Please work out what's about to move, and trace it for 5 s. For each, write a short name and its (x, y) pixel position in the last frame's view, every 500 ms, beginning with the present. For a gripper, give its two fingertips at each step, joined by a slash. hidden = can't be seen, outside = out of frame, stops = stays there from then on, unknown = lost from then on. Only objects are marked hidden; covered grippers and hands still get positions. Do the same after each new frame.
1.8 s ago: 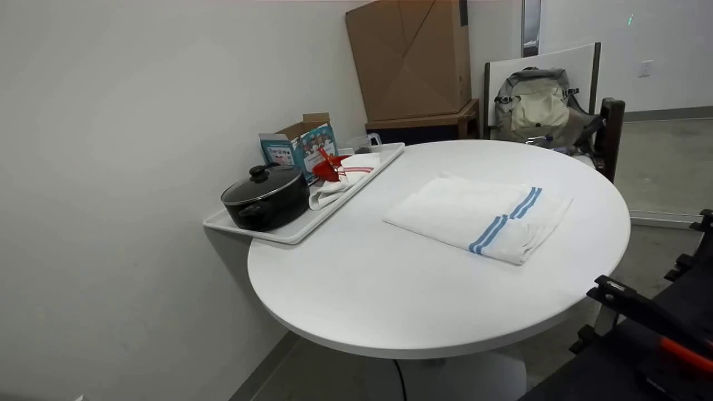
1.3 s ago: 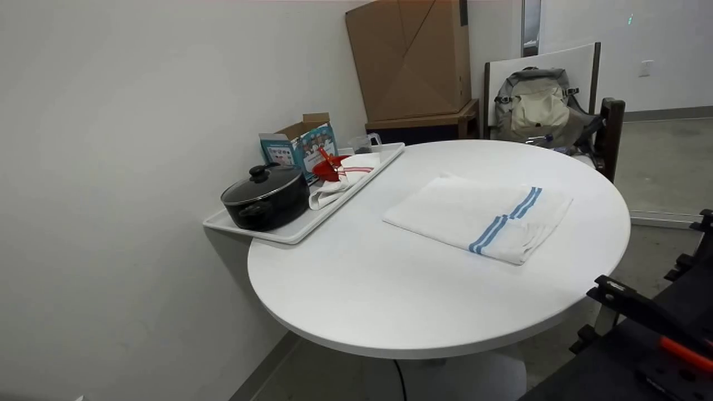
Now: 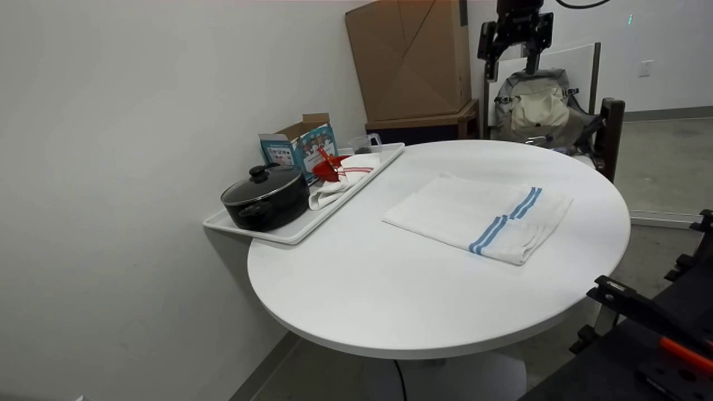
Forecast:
gripper: (530, 76)/(495, 84) (537, 123)/(503, 134) (556, 153)/(520, 162) (570, 171)/(533, 179) (571, 174)/(535, 181) (574, 180)/(537, 186) (569, 187)/(532, 193) (570, 196)/(534, 201) (568, 200)/(541, 205) (547, 198)/(541, 199) (526, 185)/(523, 186)

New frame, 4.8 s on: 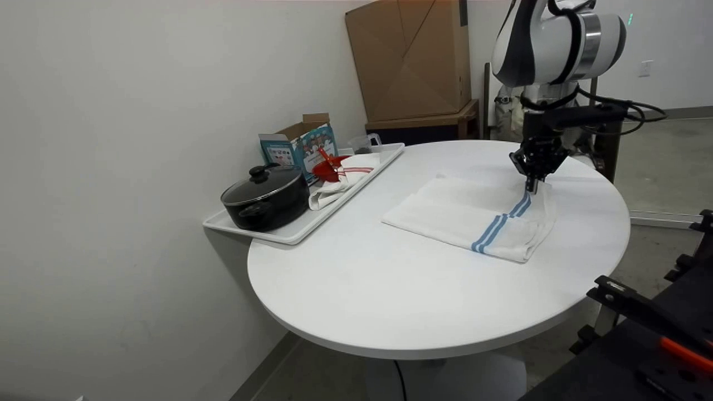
white towel with blue stripes: (477, 216) (471, 215) (451, 229) (433, 243) (441, 256) (444, 272) (452, 283) (460, 293) (467, 302) stops
gripper: (537, 193)/(533, 193) (500, 175)/(497, 176) (468, 186)/(465, 186) (455, 194)/(452, 195) (469, 210)/(468, 211) (476, 223)/(476, 225) (479, 217)/(481, 219) (486, 249)/(490, 252) (487, 251)/(511, 265) (475, 234)/(505, 250) (473, 164)/(489, 169)

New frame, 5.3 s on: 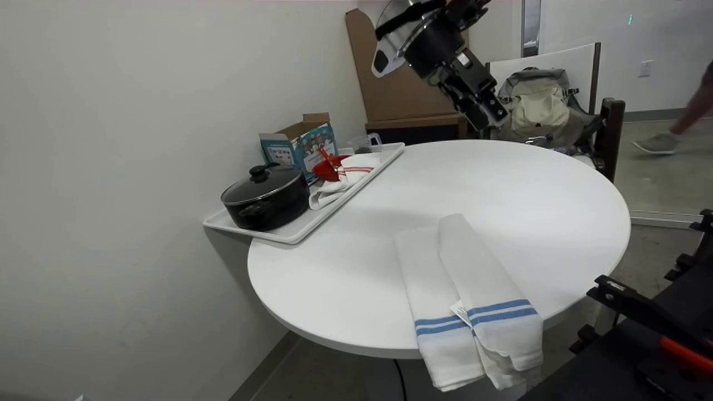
white towel with blue stripes: (468, 303) (468, 303) (468, 303) (468, 303) (468, 303) (468, 303) (468, 303) (468, 303) (469, 305) (466, 284) (462, 256)
gripper: (485, 126)/(504, 122) (467, 90)/(475, 88) (461, 96)/(465, 96) (454, 110)/(460, 112) (435, 146)/(446, 149) (427, 180)/(437, 184) (422, 203)/(431, 207) (428, 223)/(437, 226) (430, 233)/(434, 235) (435, 231)/(435, 231) (449, 192)/(450, 192)

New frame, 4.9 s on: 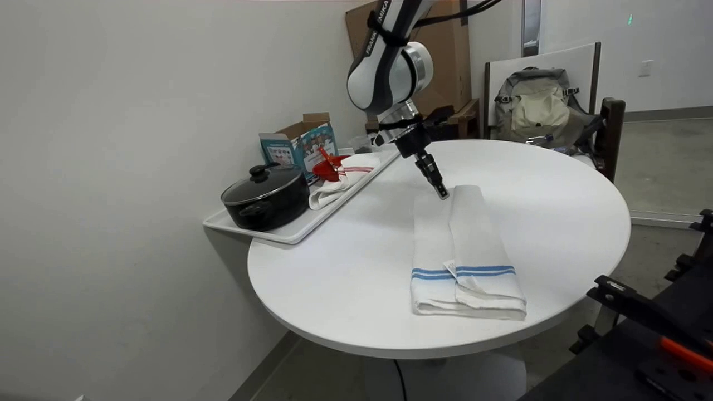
white towel with blue stripes: (462, 258) (460, 238) (458, 217) (451, 202) (434, 200) (430, 204) (448, 217) (467, 230) (480, 233) (489, 231) (491, 231)
gripper: (447, 198)/(447, 198) (470, 156)/(470, 156) (469, 147)/(469, 147) (423, 165)/(424, 166) (411, 159)/(411, 159) (399, 149)/(399, 150) (409, 188)/(410, 188) (457, 210)/(459, 210) (490, 176)/(493, 175) (484, 152)/(505, 141) (463, 146)/(494, 132)

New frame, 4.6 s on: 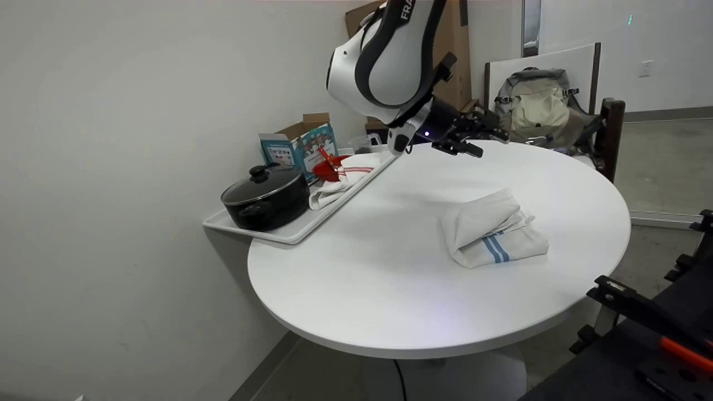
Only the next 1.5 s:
gripper: (482, 152)/(506, 140) (460, 138)/(490, 124) (468, 96)/(492, 83) (477, 95)/(487, 88)

